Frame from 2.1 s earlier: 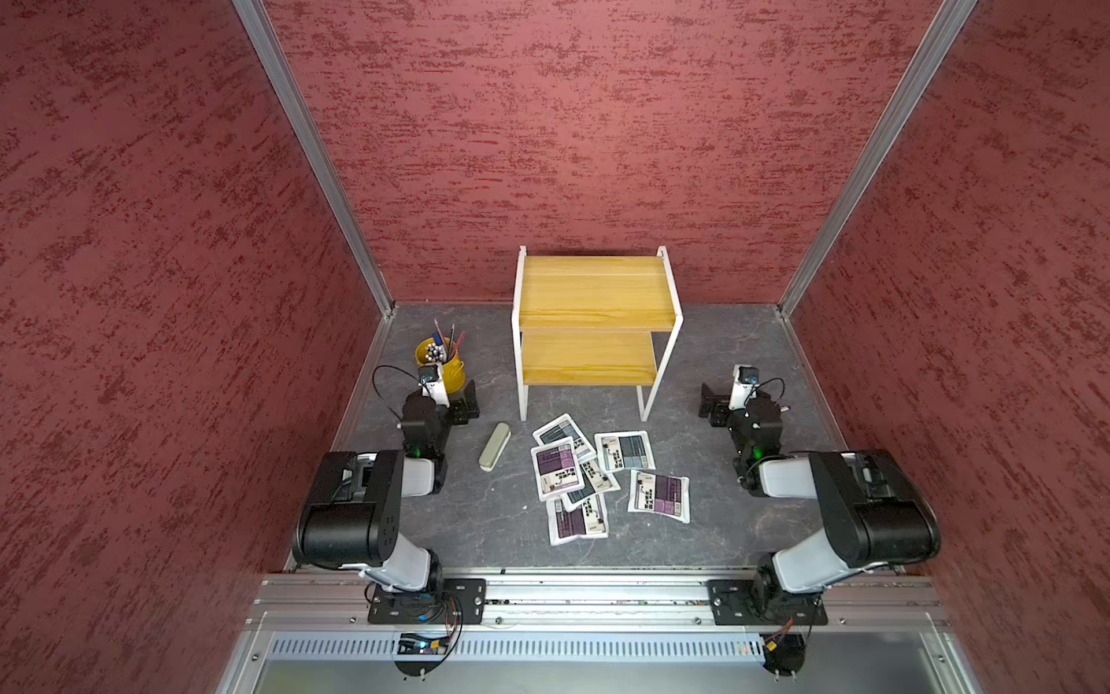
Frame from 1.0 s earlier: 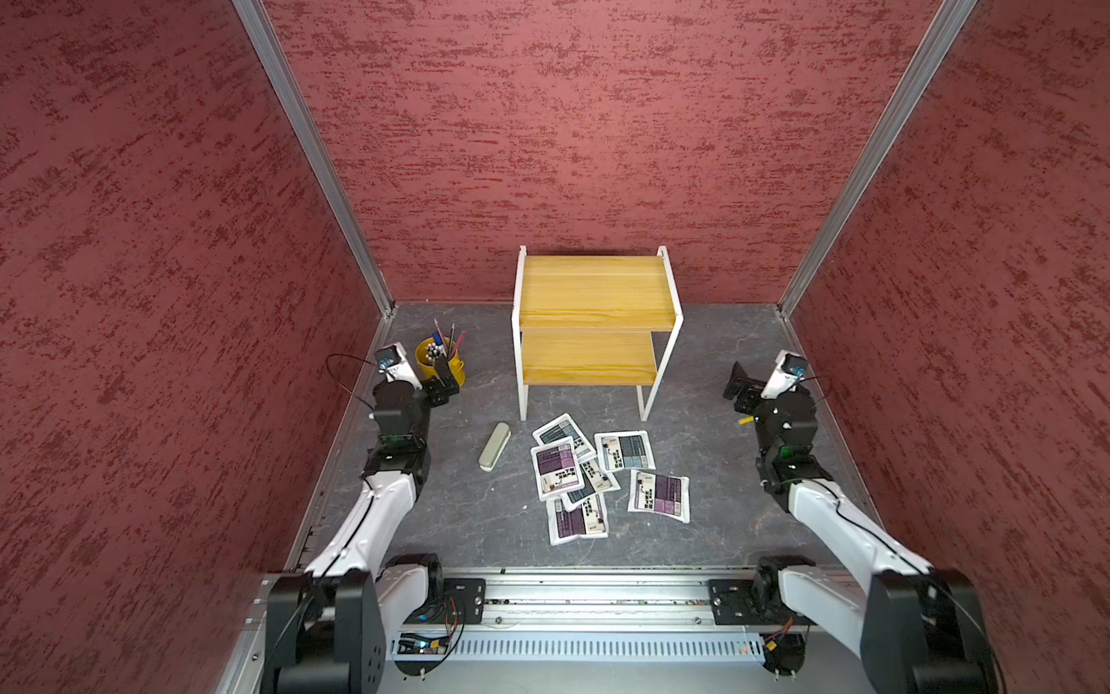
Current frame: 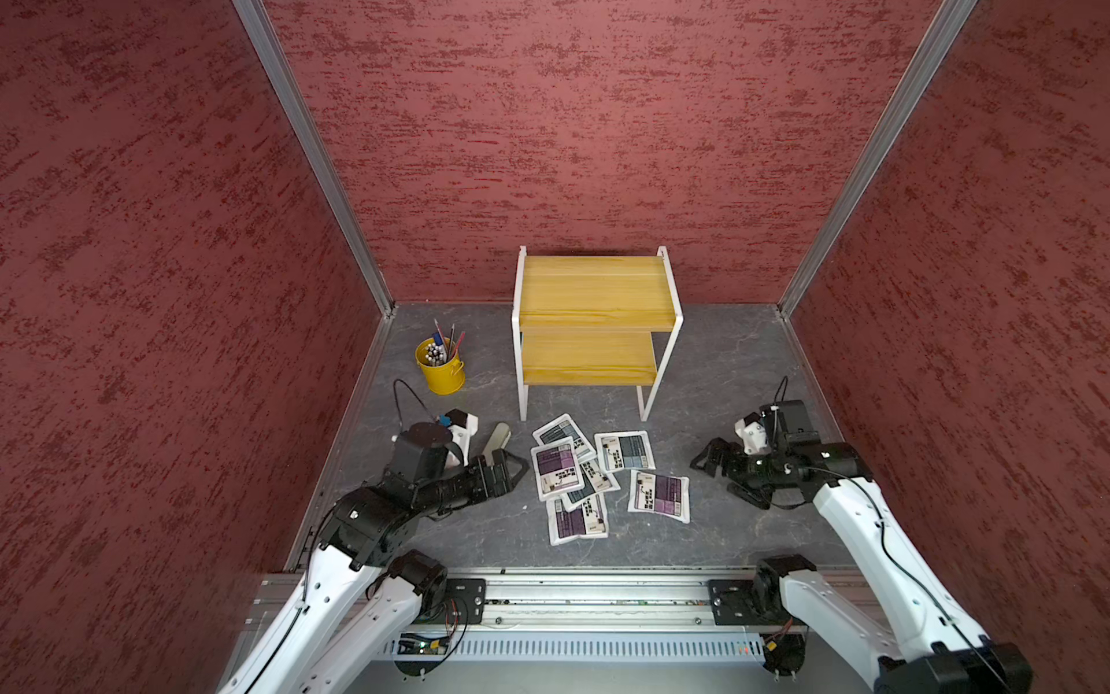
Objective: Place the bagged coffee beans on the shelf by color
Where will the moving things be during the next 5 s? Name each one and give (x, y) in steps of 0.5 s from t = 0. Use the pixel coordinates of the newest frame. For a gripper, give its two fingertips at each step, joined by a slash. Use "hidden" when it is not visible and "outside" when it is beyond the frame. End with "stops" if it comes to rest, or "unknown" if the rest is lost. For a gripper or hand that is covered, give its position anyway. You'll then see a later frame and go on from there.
purple coffee bag: (659, 496) (659, 496) (659, 496) (659, 496) (657, 494) (650, 493) (645, 490) (641, 489) (655, 488) (661, 467) (633, 444)
robot's left gripper: (492, 477)/(528, 465) (535, 490)/(574, 488) (544, 479)/(580, 478) (542, 477)/(577, 479) (535, 477)/(570, 479) (531, 481)/(567, 482) (527, 486)/(563, 487) (524, 487)/(561, 488) (525, 487)/(561, 486) (542, 468)/(572, 466) (538, 419)/(557, 411)
robot's right gripper: (691, 465)/(726, 488) (685, 492)/(715, 509) (681, 494)/(705, 507) (682, 505)/(696, 513) (679, 502)/(688, 508) (670, 496)/(687, 505) (658, 488)/(673, 495) (654, 488)/(659, 489) (681, 497)/(681, 497) (682, 471)/(683, 472) (658, 445)/(658, 445)

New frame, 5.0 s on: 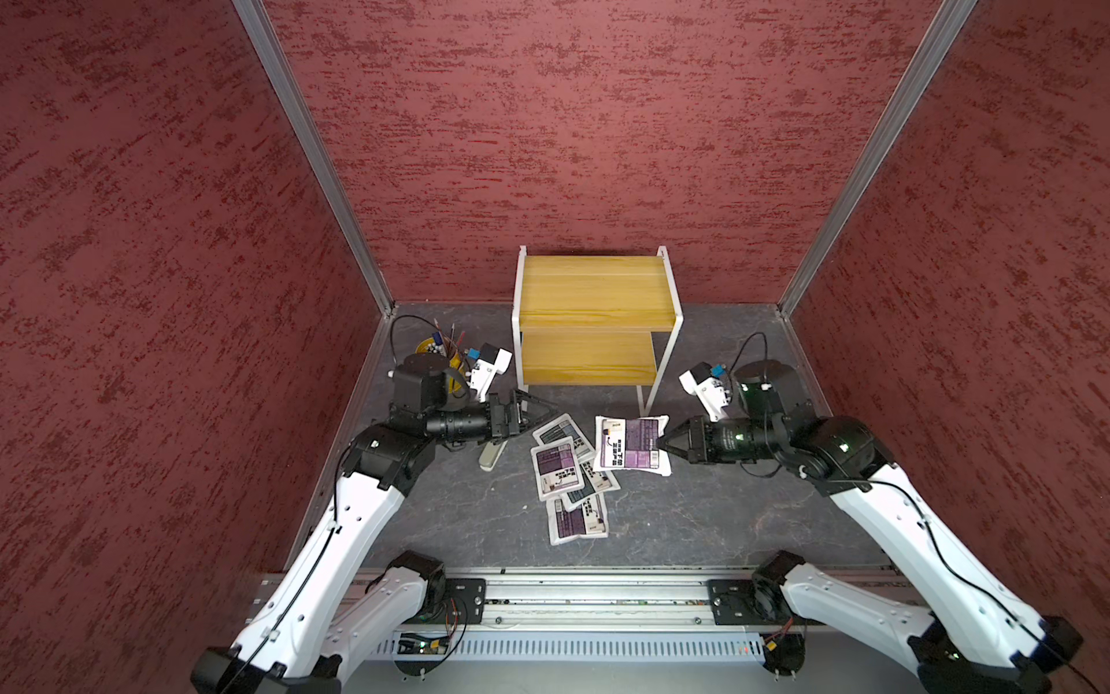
purple coffee bag: (633, 444) (609, 437) (590, 437) (585, 435) (585, 434) (558, 352) (550, 293) (564, 287) (561, 287) (576, 268) (566, 288)
robot's left gripper: (538, 419)/(557, 411) (557, 428)/(568, 418) (561, 425)/(569, 418) (564, 425)/(566, 424) (564, 421)/(565, 420) (526, 341)/(527, 340) (530, 298)/(530, 296) (538, 298)/(538, 298) (529, 305)/(532, 301) (481, 329)/(499, 314) (500, 379)/(518, 361)
robot's right gripper: (658, 445)/(658, 445) (633, 436)/(634, 436) (616, 434)/(616, 434) (612, 433)/(613, 433) (606, 426)/(621, 426) (608, 358)/(619, 363) (562, 326)/(570, 336) (557, 316)/(561, 322) (560, 317)/(561, 318) (586, 275)/(587, 276) (575, 304)/(576, 306)

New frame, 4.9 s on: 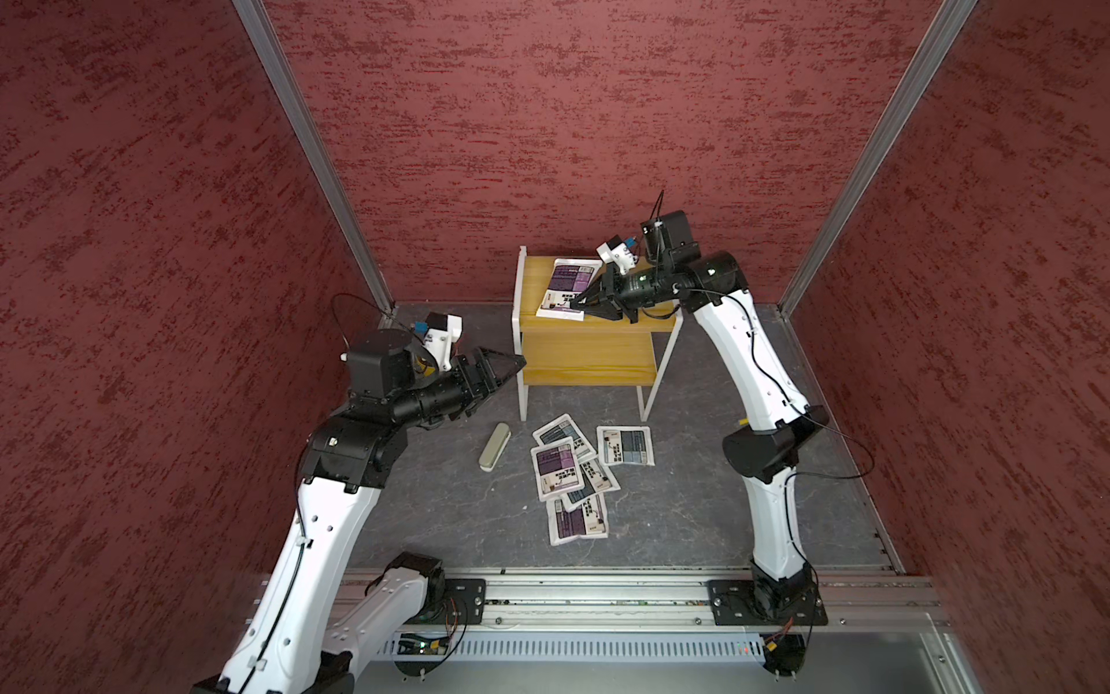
purple coffee bag: (569, 288) (555, 286) (553, 290) (555, 290) (556, 290) (555, 291) (553, 291) (539, 295) stops
robot's left gripper: (504, 378)/(523, 360) (492, 383)/(508, 365) (494, 386)/(509, 367) (493, 388)/(510, 368) (493, 387)/(511, 367) (493, 392)/(511, 373) (492, 396)/(511, 376) (491, 398)/(510, 379) (490, 401)/(509, 380) (487, 403)/(507, 382) (485, 411)/(508, 389)
robot's right gripper: (577, 303)/(578, 304) (564, 300)/(566, 302) (559, 288)/(571, 303) (572, 281)/(589, 294) (569, 276)/(587, 288) (559, 273)/(577, 285) (557, 274)/(575, 286) (547, 288)/(568, 298) (563, 279)/(584, 290) (557, 259)/(575, 272) (576, 251)/(597, 259)

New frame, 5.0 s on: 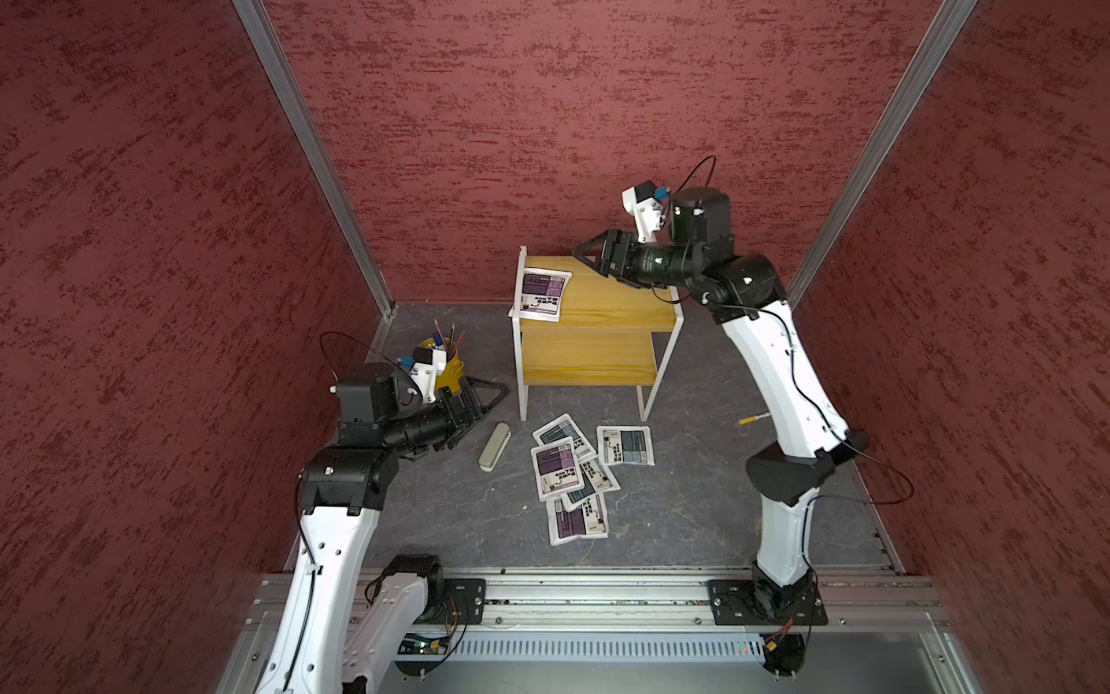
purple coffee bag: (557, 468) (557, 468) (557, 468) (557, 468) (557, 468) (557, 468) (560, 470) (564, 468) (576, 448) (600, 396) (586, 307)
robot's left gripper: (485, 411)/(508, 389) (513, 475)/(543, 459) (523, 486)/(551, 462) (525, 476)/(551, 451) (529, 471)/(555, 447) (534, 468)/(560, 445) (537, 470)/(563, 447) (538, 470)/(565, 447) (523, 464)/(546, 445) (519, 432)/(534, 416) (516, 399)/(530, 385)
robot's right gripper: (576, 251)/(597, 259) (614, 435)/(634, 440) (583, 472)/(604, 477) (565, 470)/(585, 474) (558, 462)/(577, 465) (563, 463)/(583, 466) (559, 464)/(576, 468) (567, 467)/(572, 468) (581, 451)/(583, 451) (609, 402)/(611, 402) (599, 311)/(601, 311)

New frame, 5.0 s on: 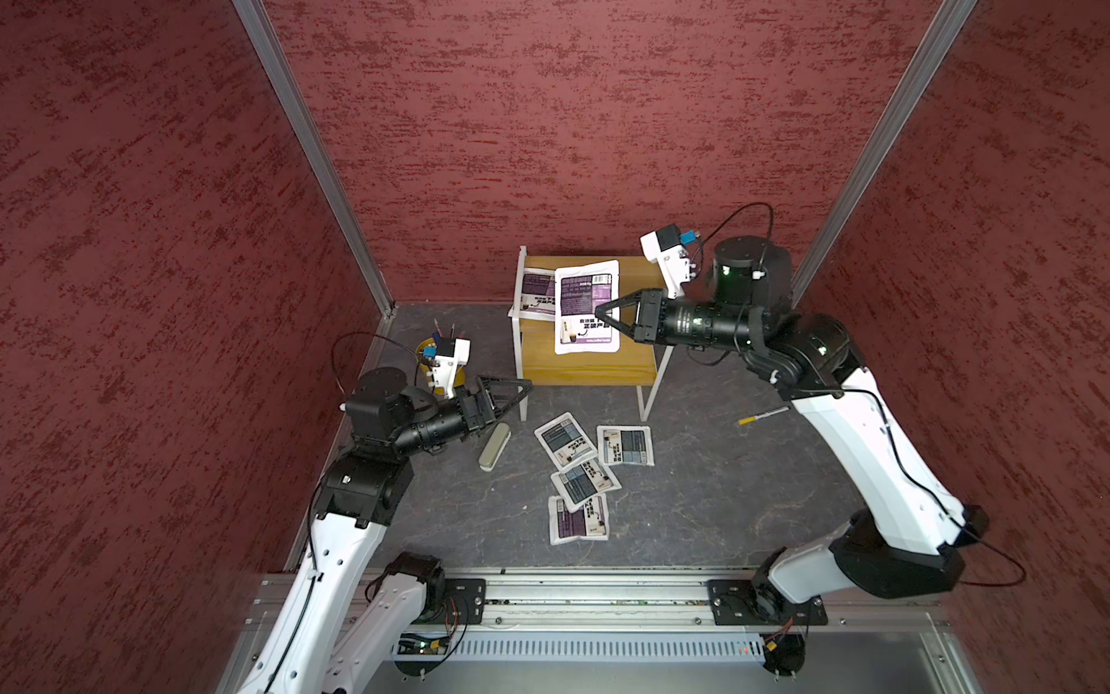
purple coffee bag: (586, 307) (607, 265) (597, 273) (594, 278) (594, 281) stops
robot's left gripper: (516, 399)/(530, 385) (517, 394)/(531, 379) (516, 403)/(531, 387) (512, 407)/(527, 390) (510, 409)/(524, 391) (509, 412)/(523, 393) (509, 415)/(523, 395) (509, 416)/(524, 396) (520, 442)/(539, 421) (525, 491)/(551, 468) (526, 518)/(553, 493)
robot's right gripper: (599, 311)/(601, 311) (620, 268)/(621, 269) (610, 270)/(611, 272) (606, 276)/(607, 277) (605, 276)/(608, 280) (599, 274)/(611, 288) (605, 274)/(626, 290) (611, 270)/(632, 287) (614, 323)/(634, 334) (609, 451)/(632, 460) (605, 490)/(630, 499)

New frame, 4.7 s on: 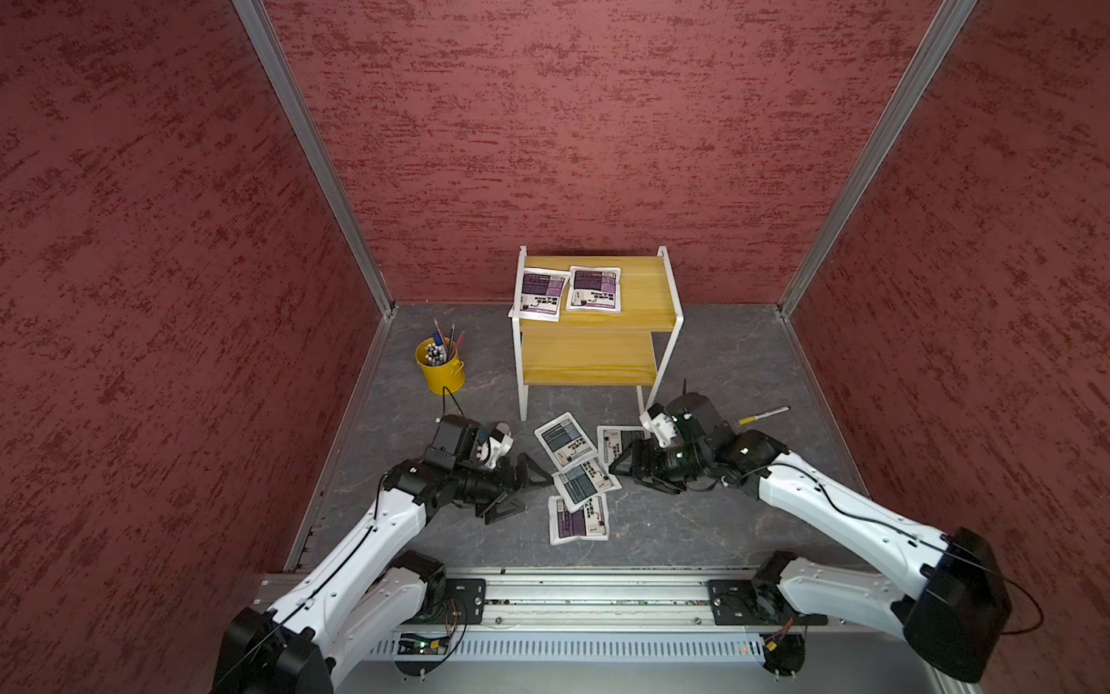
purple coffee bag: (578, 517) (576, 518) (574, 519) (572, 520) (568, 521) (564, 522) (561, 521) (554, 515) (545, 510) stops
robot's left gripper: (526, 506)/(553, 482) (527, 523)/(554, 498) (531, 524)/(557, 501) (532, 533)/(559, 510) (516, 534)/(548, 507) (529, 547)/(561, 519) (545, 540)/(574, 510) (538, 530)/(565, 500) (524, 527)/(550, 496) stops
robot's right gripper: (609, 471)/(633, 481) (603, 496)/(627, 505) (591, 508)/(615, 517) (577, 515)/(601, 523) (568, 534)/(593, 539) (576, 521)/(603, 523) (567, 508)/(594, 510) (557, 514)/(581, 519) (556, 528)/(579, 530) (554, 523)/(580, 522) (551, 513)/(577, 511)

